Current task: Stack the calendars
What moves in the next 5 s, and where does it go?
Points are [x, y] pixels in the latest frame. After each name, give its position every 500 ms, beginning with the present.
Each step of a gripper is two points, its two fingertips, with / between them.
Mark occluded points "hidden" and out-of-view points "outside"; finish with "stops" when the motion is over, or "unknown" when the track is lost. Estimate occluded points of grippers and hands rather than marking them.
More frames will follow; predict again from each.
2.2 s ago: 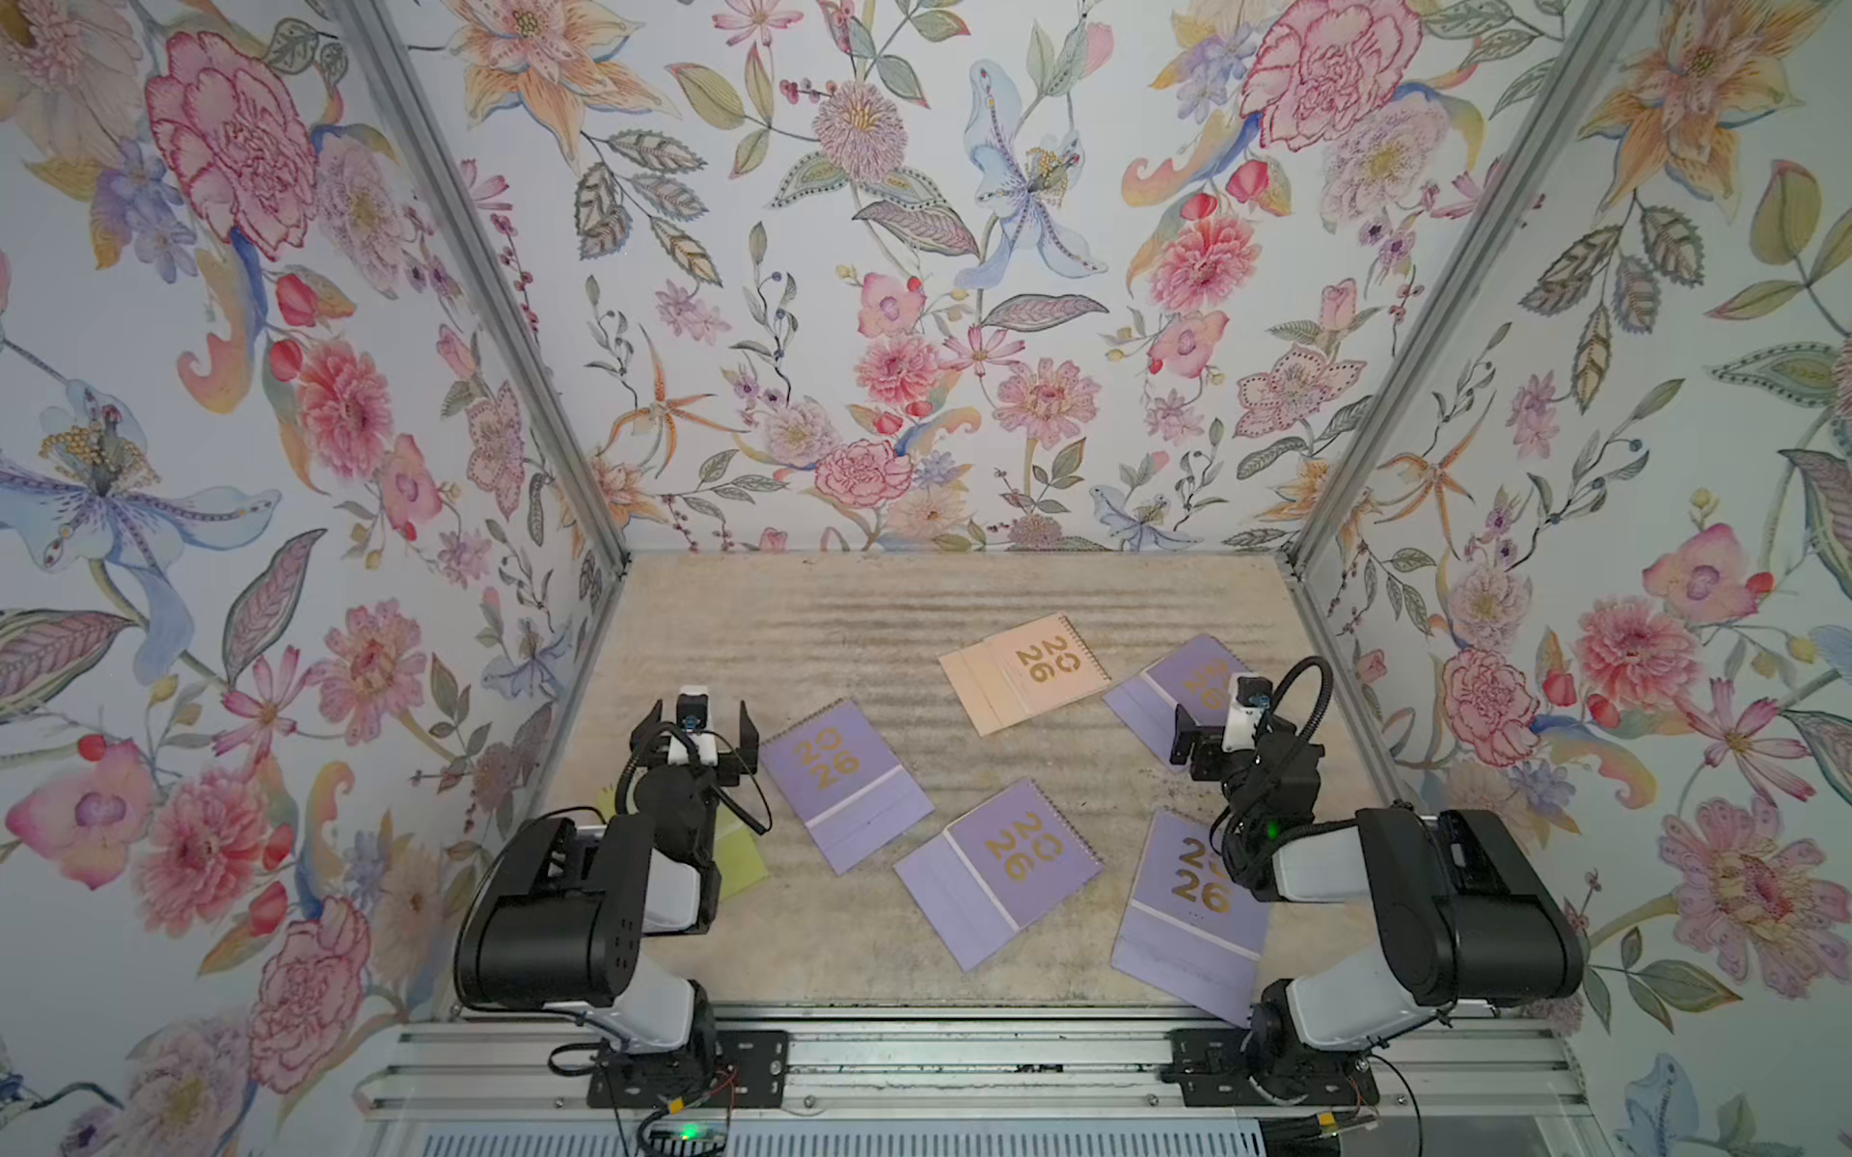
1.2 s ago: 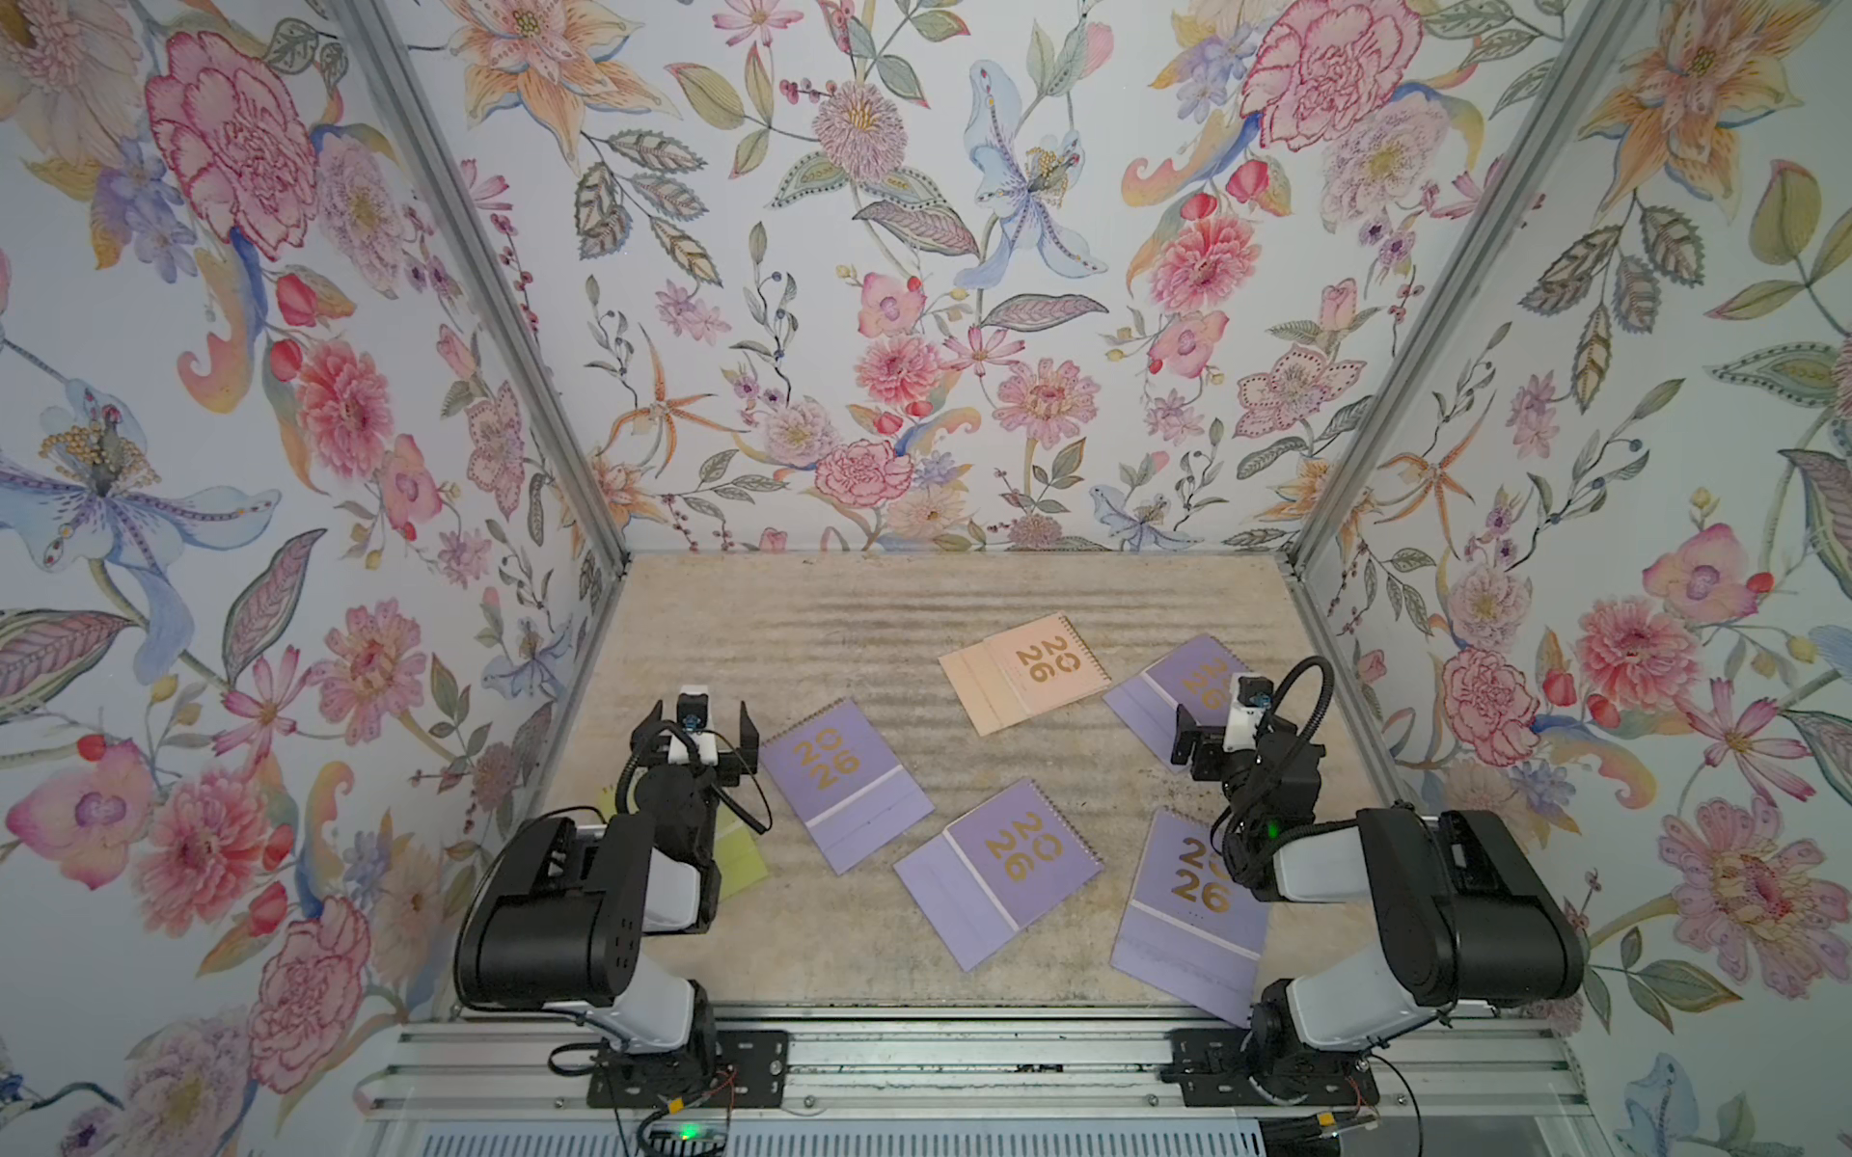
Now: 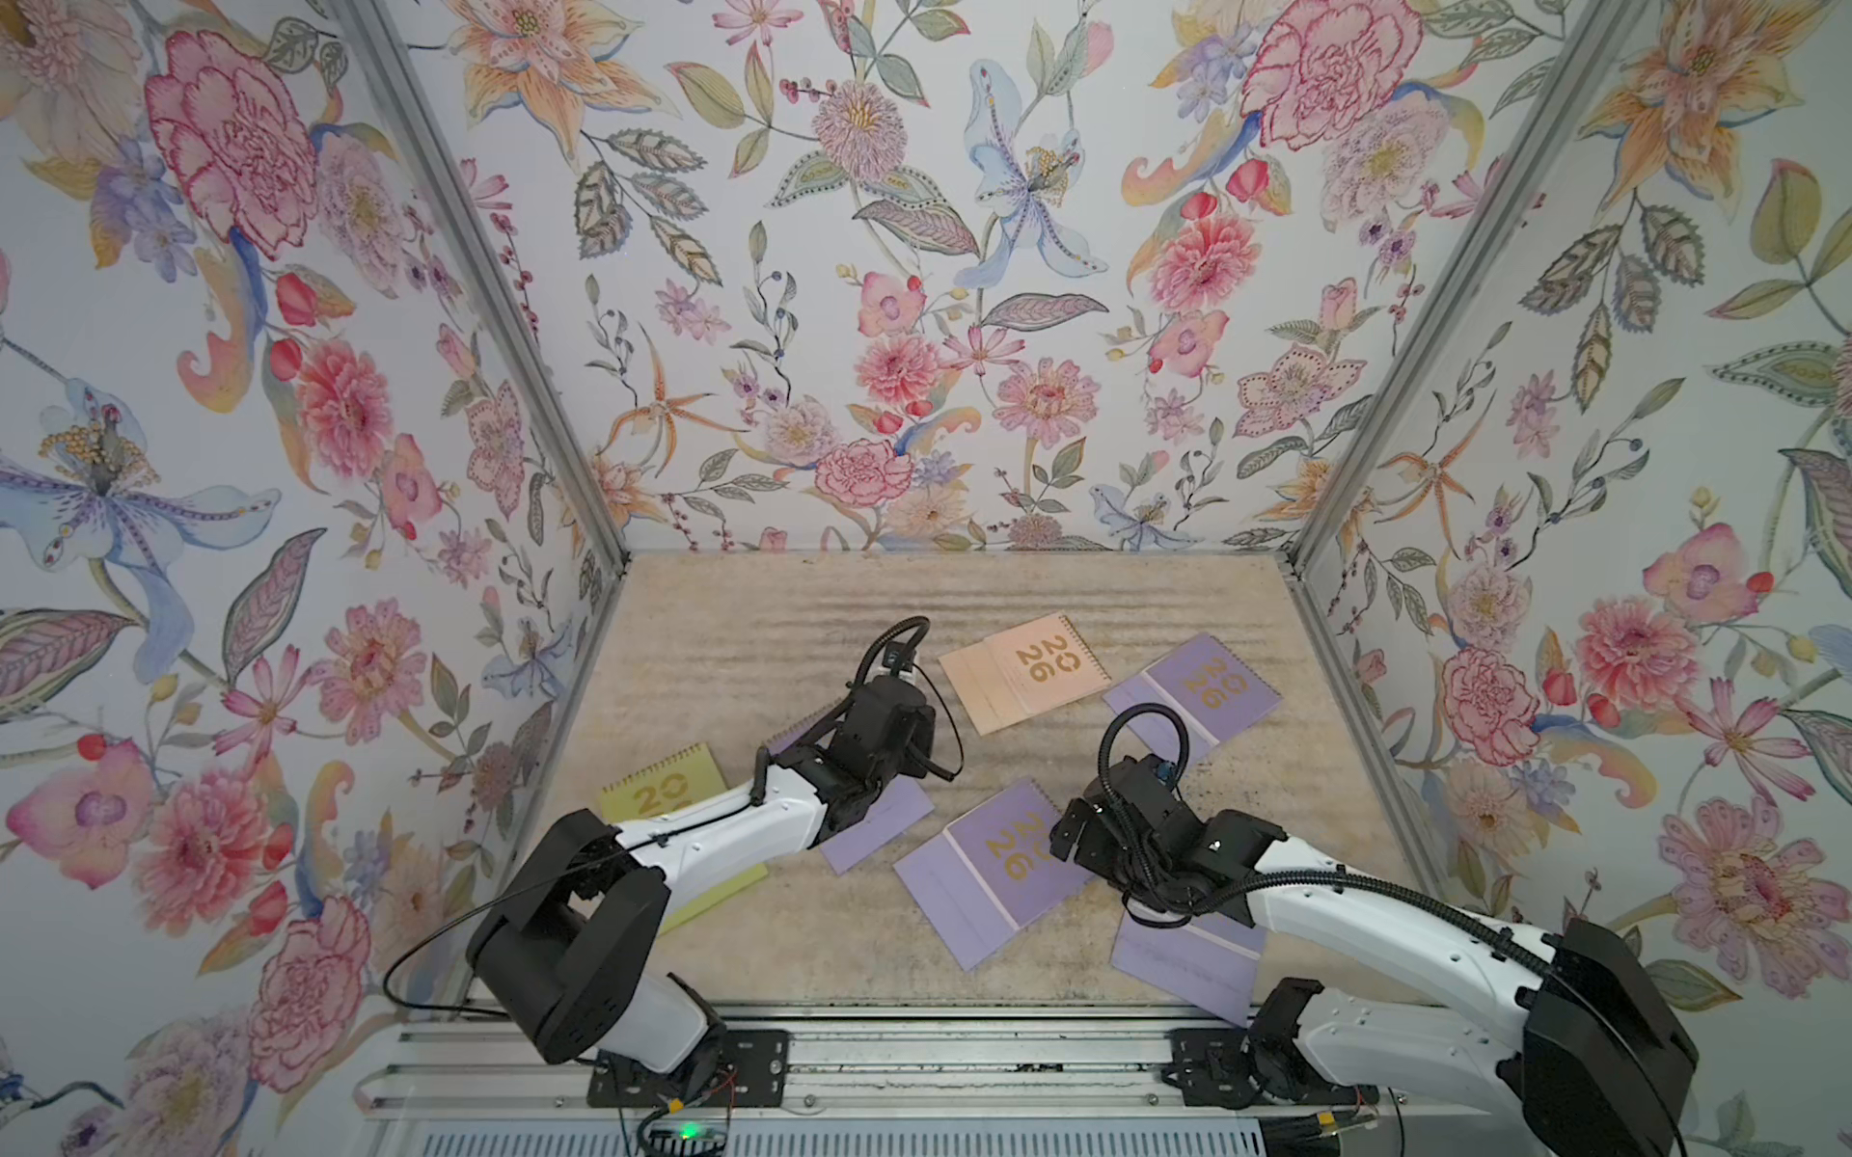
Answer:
robot's left gripper: [891, 712]/[925, 719] [931, 763]/[934, 763] [943, 787]/[944, 787] [952, 803]/[954, 803] [955, 805]/[956, 805] [955, 805]/[956, 805] [949, 806]/[951, 806] [947, 808]/[948, 808] [942, 800]/[949, 800] [819, 725]/[887, 713] [801, 693]/[871, 683]
robot's right gripper: [1054, 833]/[1120, 870] [1042, 854]/[1096, 902] [1024, 839]/[1072, 888] [1031, 816]/[1072, 869] [1031, 790]/[1072, 841] [1024, 783]/[1067, 829] [1022, 764]/[1071, 805] [1010, 761]/[1065, 794] [1018, 761]/[1075, 792] [1185, 736]/[1257, 764] [1247, 710]/[1324, 748]

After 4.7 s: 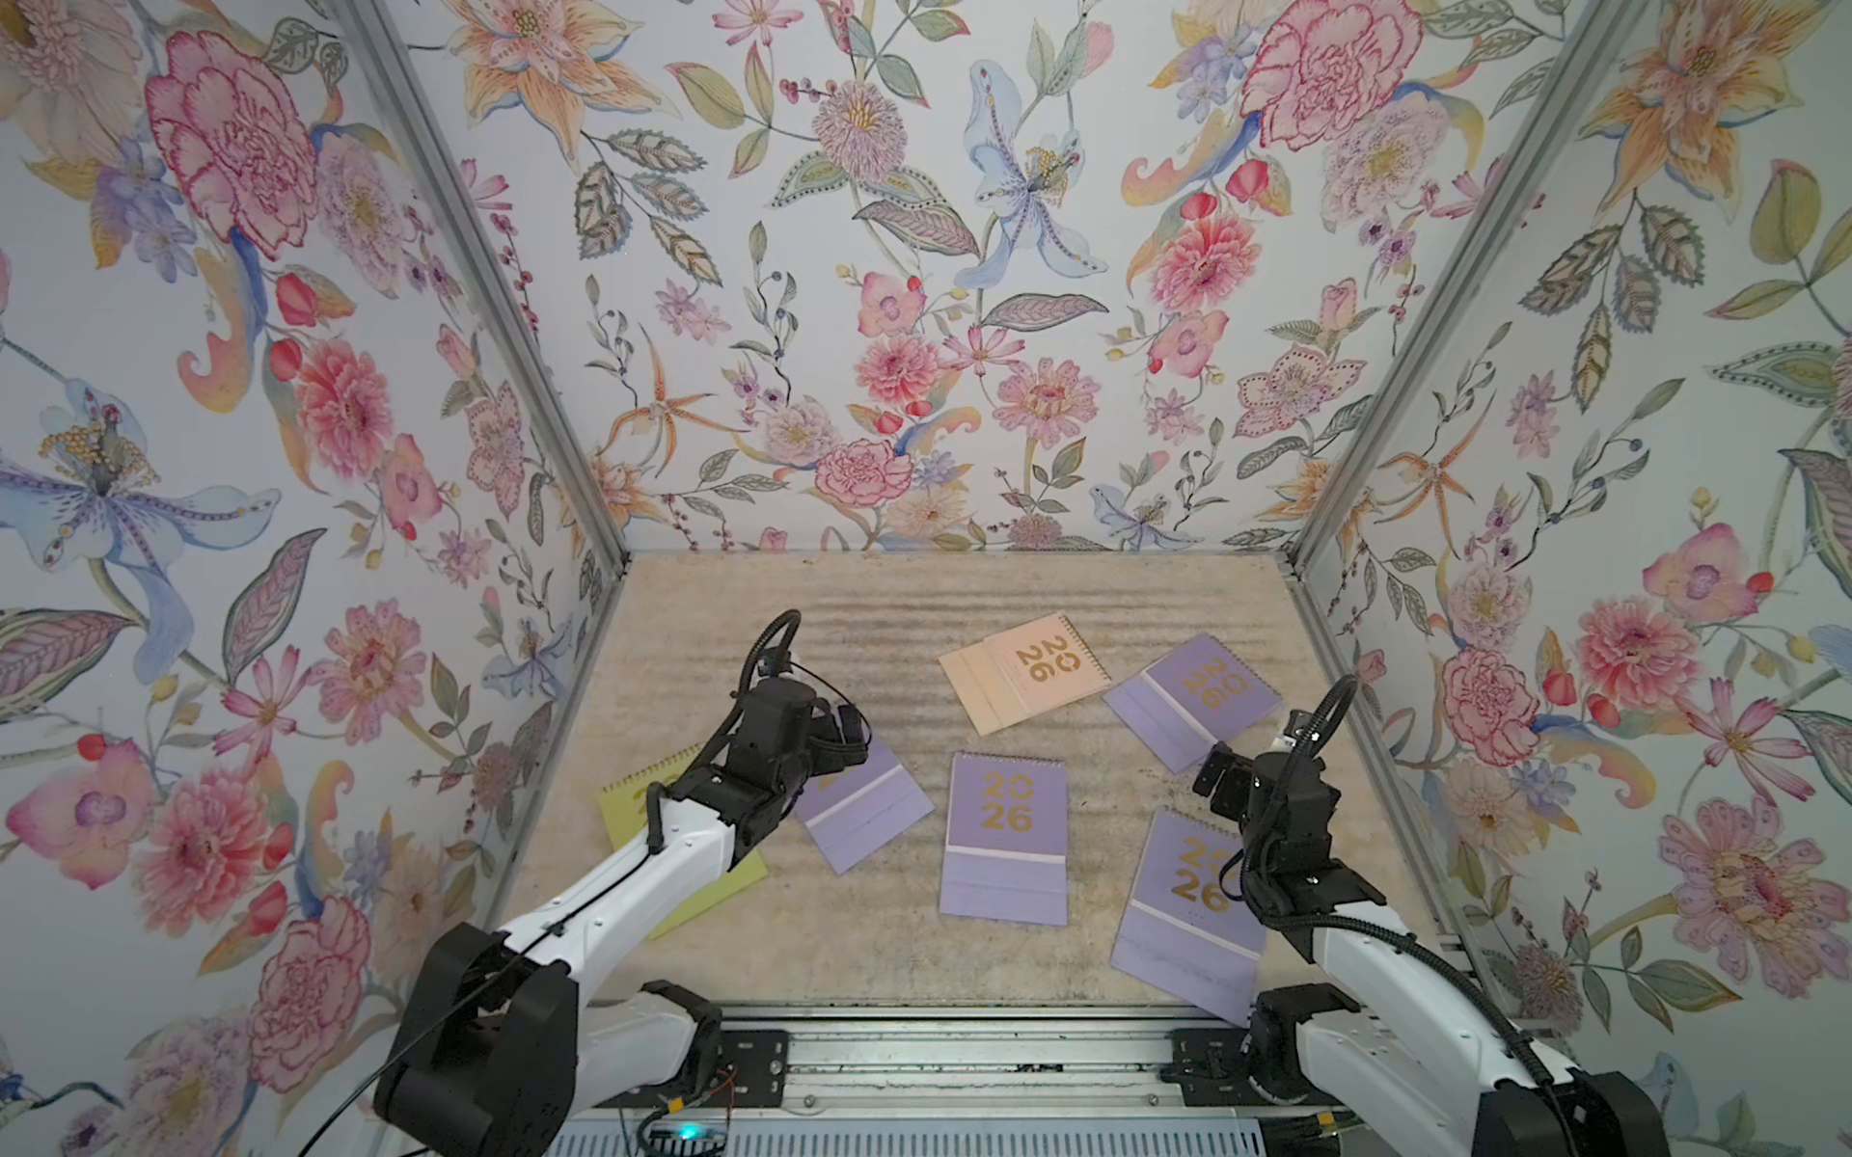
purple 2026 calendar: [1195, 914] [1195, 914] [1191, 911] [1173, 899] [1166, 894] [1166, 894] [1163, 889] [1157, 864] [1153, 850] [1147, 836] [1110, 824]
robot's left gripper: [789, 730]/[858, 717] [876, 695]/[946, 695] [1035, 775]/[1093, 788] [1057, 798]/[1114, 812] [1078, 812]/[1100, 817] [1095, 825]/[1096, 826] [1107, 832]/[1108, 833] [1097, 819]/[1098, 819] [1101, 817]/[1102, 817] [1099, 810]/[1100, 810] [1065, 748]/[1066, 748]
robot's right gripper: [1219, 746]/[1297, 775] [1255, 729]/[1326, 778] [1225, 839]/[1280, 904] [1190, 828]/[1233, 893] [1190, 831]/[1238, 894] [1186, 837]/[1239, 895] [1176, 829]/[1226, 885] [1180, 790]/[1215, 842] [1168, 777]/[1185, 810] [1176, 796]/[1178, 801] [1133, 764]/[1137, 767]

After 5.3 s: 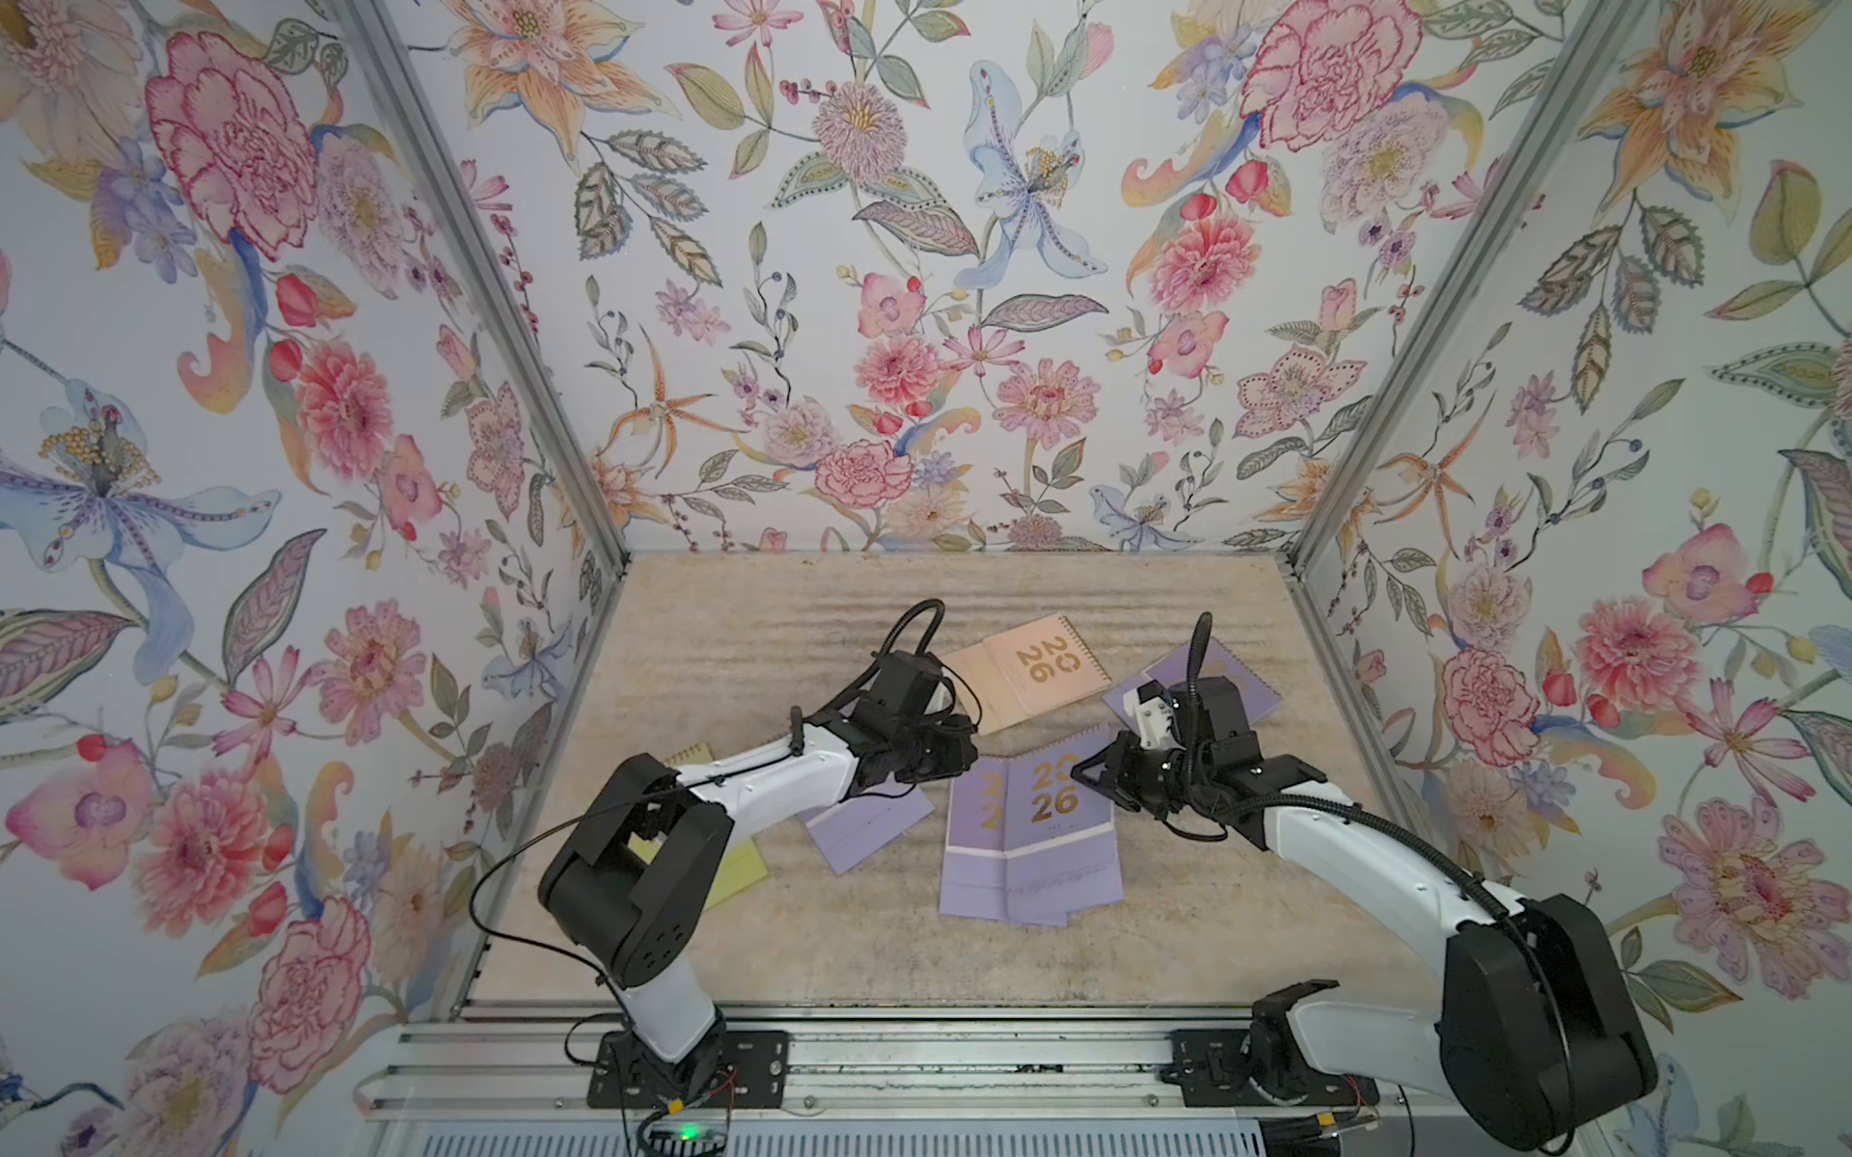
purple 2026 calendar: [1059, 827] [1005, 811] [1001, 818] [1001, 828] stops
robot's left gripper: [977, 754]/[978, 753] [920, 791]/[921, 790] [922, 794]/[923, 794] [932, 811]/[933, 811] [945, 819]/[946, 818] [949, 813]/[950, 813] [950, 812]/[951, 811] [949, 776]/[950, 776] [998, 696]/[999, 696] [1065, 627]/[1066, 627] [1086, 645]/[1087, 645]
robot's right gripper: [1074, 771]/[1078, 774] [1018, 762]/[1021, 765] [1017, 770]/[1020, 773] [1029, 782]/[1038, 791] [1046, 784]/[1057, 794] [1050, 786]/[1077, 810] [1039, 783]/[1066, 808] [1116, 738]/[1147, 778] [1220, 717]/[1248, 774] [1230, 696]/[1260, 754] [1220, 662]/[1250, 715]

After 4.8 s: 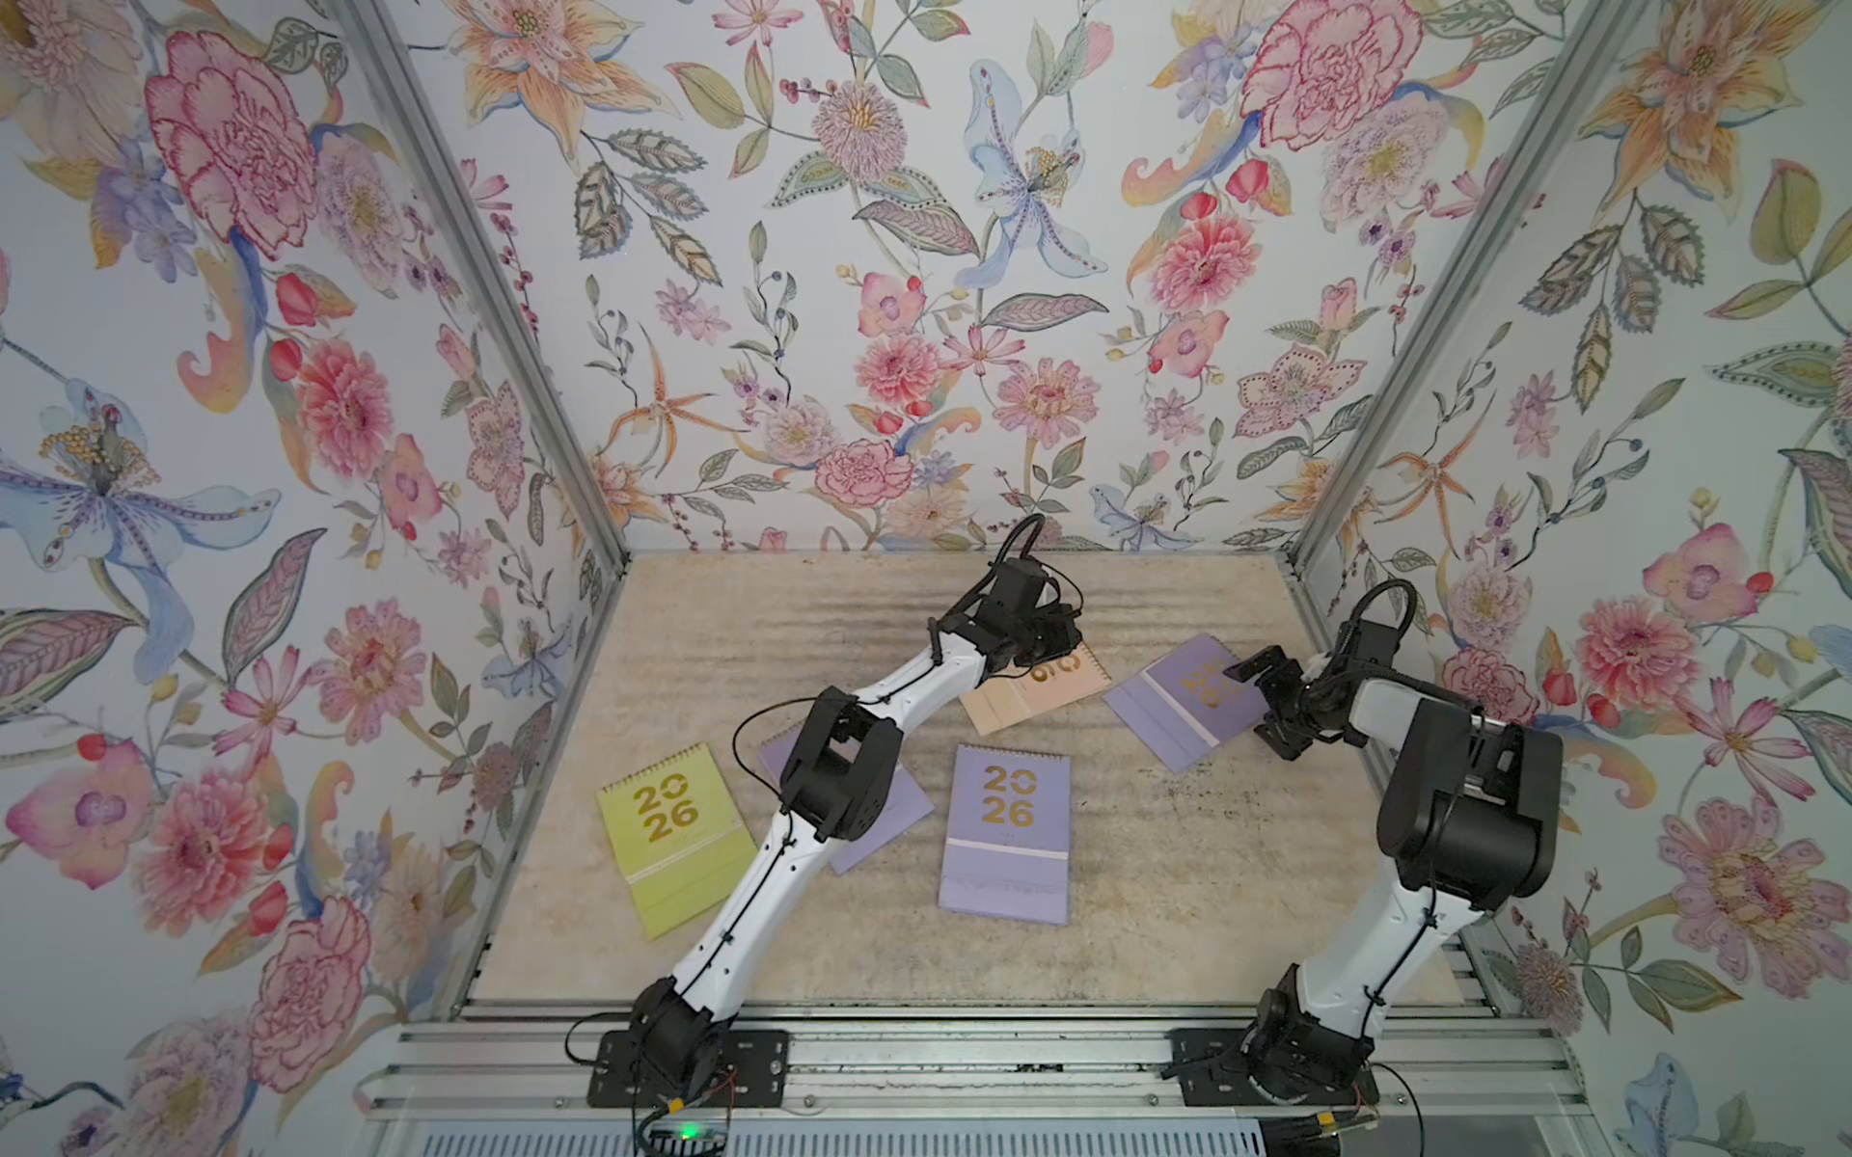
purple 2026 calendar: [1192, 700] [1163, 686] [1149, 683] [1134, 681] [1121, 679] [1109, 678] [1098, 677] [1097, 677] [1091, 671] [1077, 659] [1074, 646]
peach 2026 calendar: [1027, 674] [1016, 677] [1005, 672] [993, 668] [983, 663] [972, 659] [962, 654] [955, 654] [952, 654] [943, 649] [939, 648]
robot's left gripper: [1081, 635]/[1081, 635] [1090, 642]/[1091, 642] [1083, 646]/[1083, 645] [1080, 649]/[1081, 649] [1087, 654]/[1087, 654] [1082, 653]/[1083, 653] [1052, 650]/[1053, 649] [1037, 655]/[1038, 654] [1039, 656]/[1040, 656] [1026, 647]/[1027, 647] [1023, 645]/[1024, 644]
robot's right gripper: [1227, 673]/[1257, 729] [1190, 644]/[1221, 692] [1159, 644]/[1190, 688] [1153, 651]/[1186, 695] [1137, 646]/[1163, 685] [1133, 642]/[1148, 680] [1127, 655]/[1148, 694] [1125, 655]/[1149, 695] [1114, 650]/[1139, 688] [1115, 633]/[1125, 667] [1122, 621]/[1125, 646]

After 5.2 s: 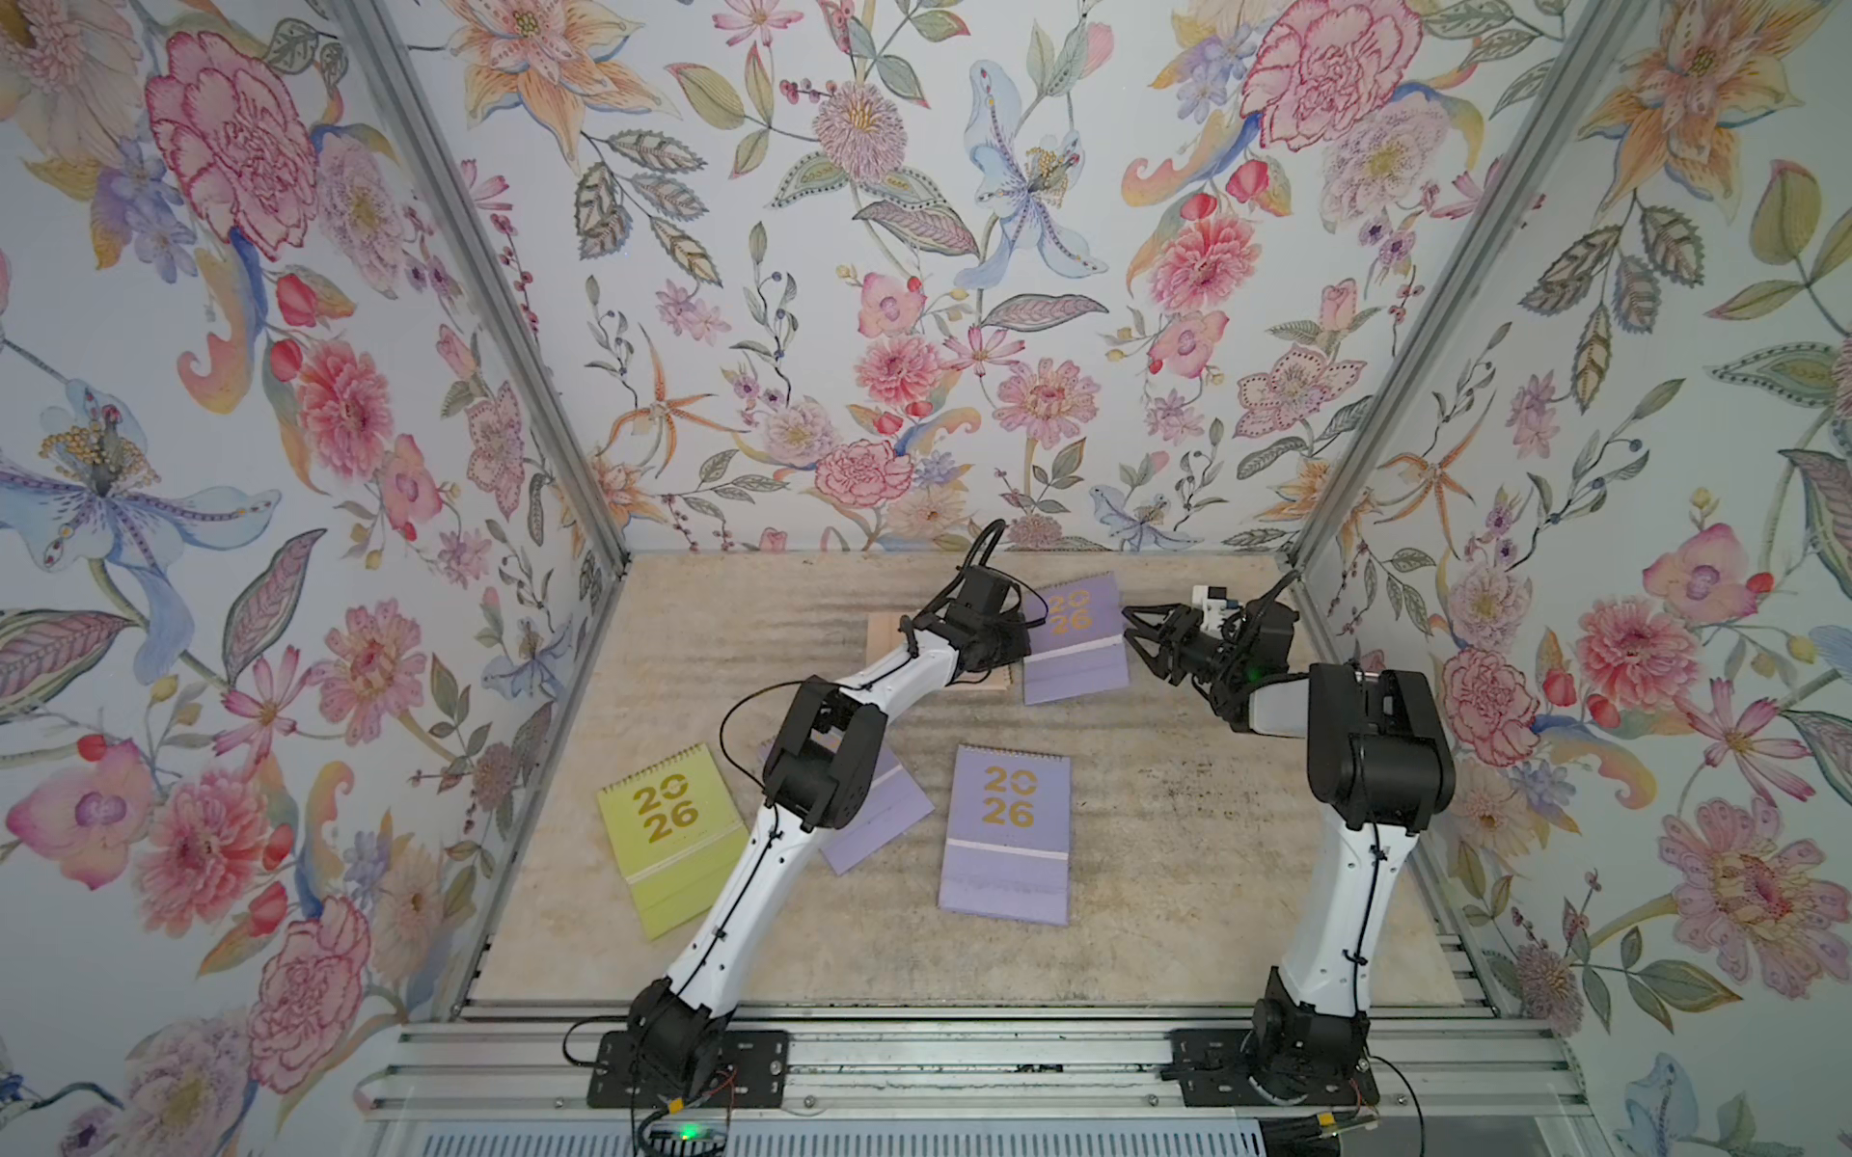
purple 2026 calendar: [1074, 639] [1082, 644] [1085, 652] [1088, 660] [1083, 680] [1043, 745] [1012, 804] [1004, 817] [1007, 824] stops
robot's left gripper: [1023, 645]/[1024, 645] [1034, 654]/[1035, 654] [1036, 657]/[1037, 657] [1029, 651]/[1030, 651] [998, 659]/[999, 659] [955, 718]/[956, 718] [937, 762]/[938, 761] [939, 766]/[939, 766] [948, 772]/[949, 772] stops
robot's right gripper: [1123, 610]/[1123, 633] [1091, 629]/[1090, 648] [1101, 646]/[1105, 659] [1113, 647]/[1116, 652] [1104, 666]/[1107, 670] [1058, 738]/[1061, 741] [1021, 809]/[1024, 812] [1022, 810]/[1025, 813] [1027, 817]/[1030, 820] [1026, 820]/[1037, 832] [1046, 826]/[1061, 843]

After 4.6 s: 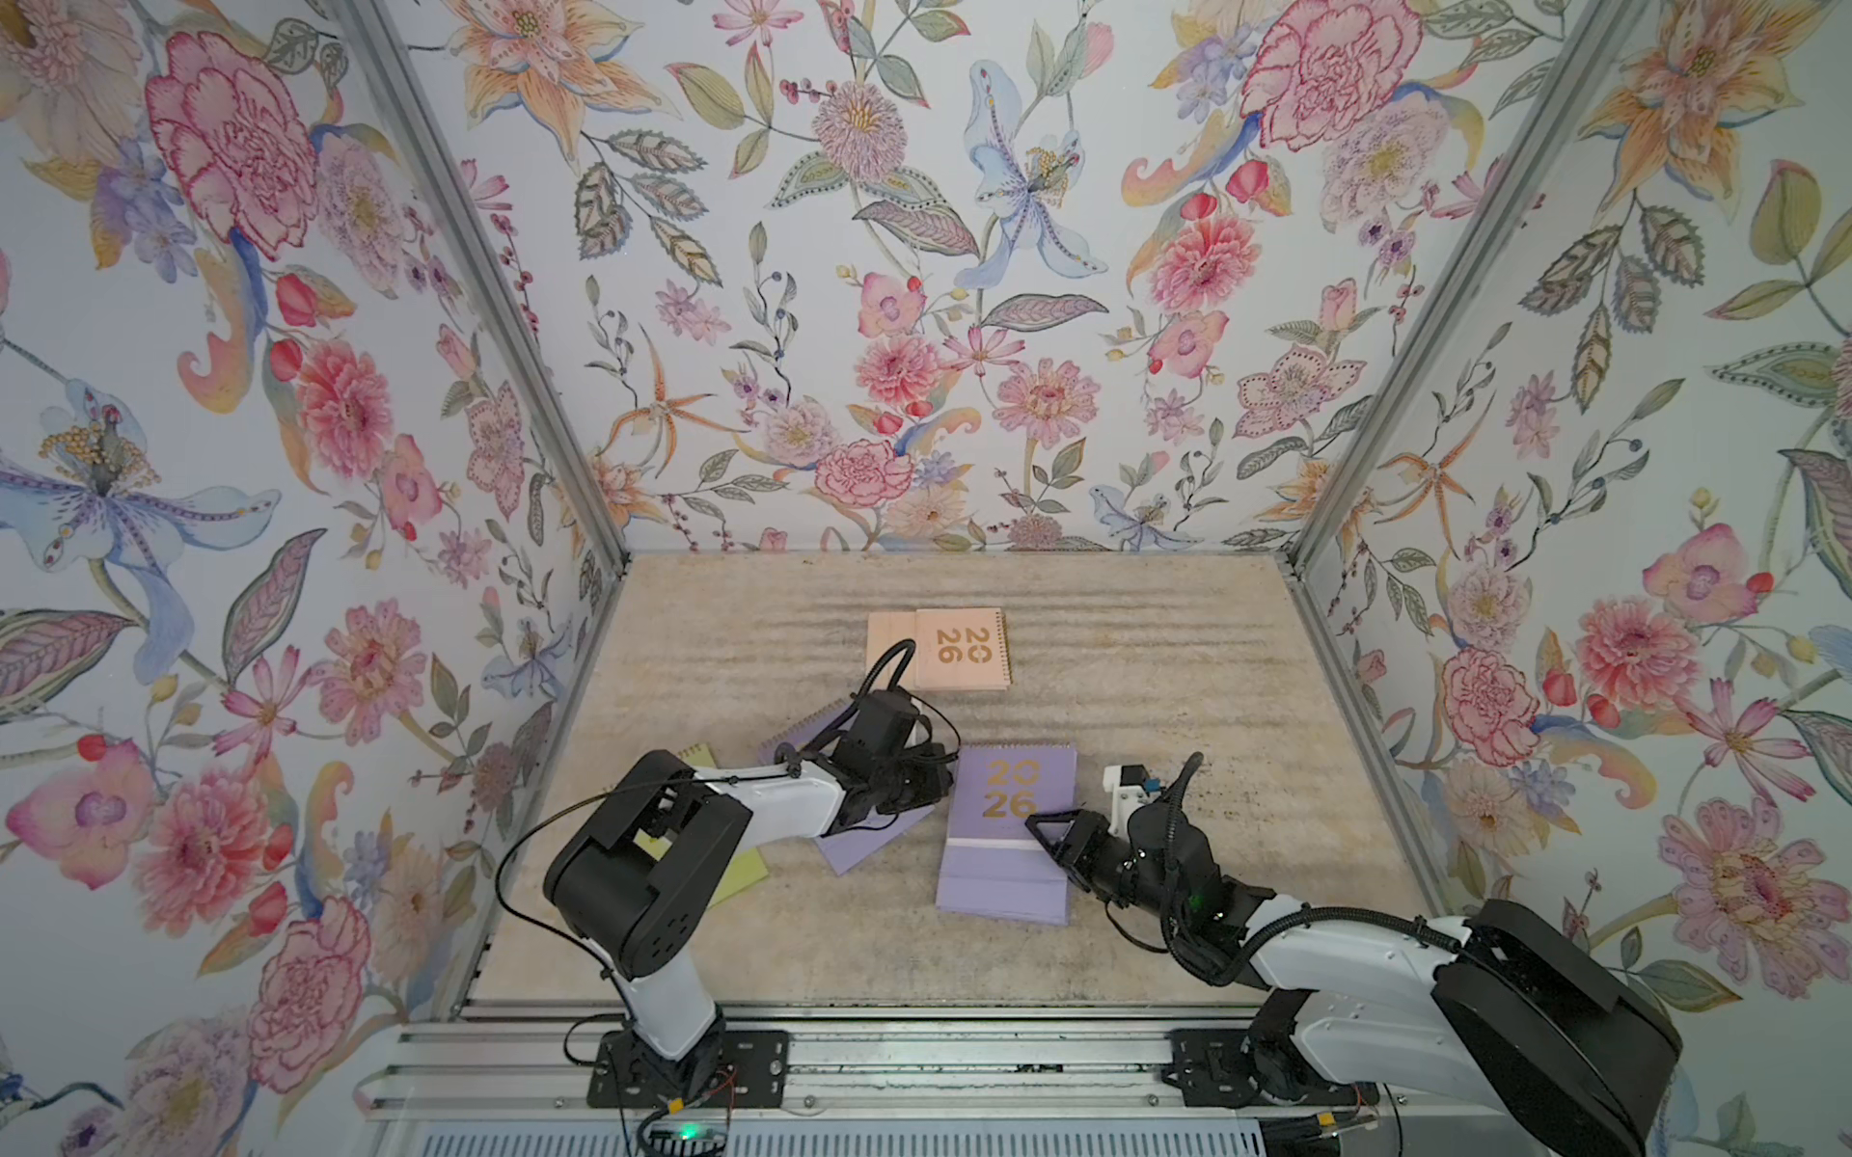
robot's left gripper: [951, 780]/[952, 780] [953, 782]/[954, 782] [942, 790]/[943, 790] [934, 838]/[936, 838] [945, 866]/[946, 865] [949, 859]/[950, 859] [860, 790]/[861, 790] [765, 792]/[766, 791] [757, 803]/[758, 803] [763, 807]/[764, 806] [773, 799]/[774, 798]
robot's right gripper: [1028, 820]/[1039, 833] [1051, 825]/[1065, 842] [1101, 826]/[1118, 847] [1105, 845]/[1127, 861] [1099, 834]/[1120, 847] [1100, 812]/[1120, 825] [1006, 734]/[1029, 742] [893, 719]/[924, 725] [860, 738]/[904, 742] [856, 745]/[901, 750] [855, 754]/[901, 760]

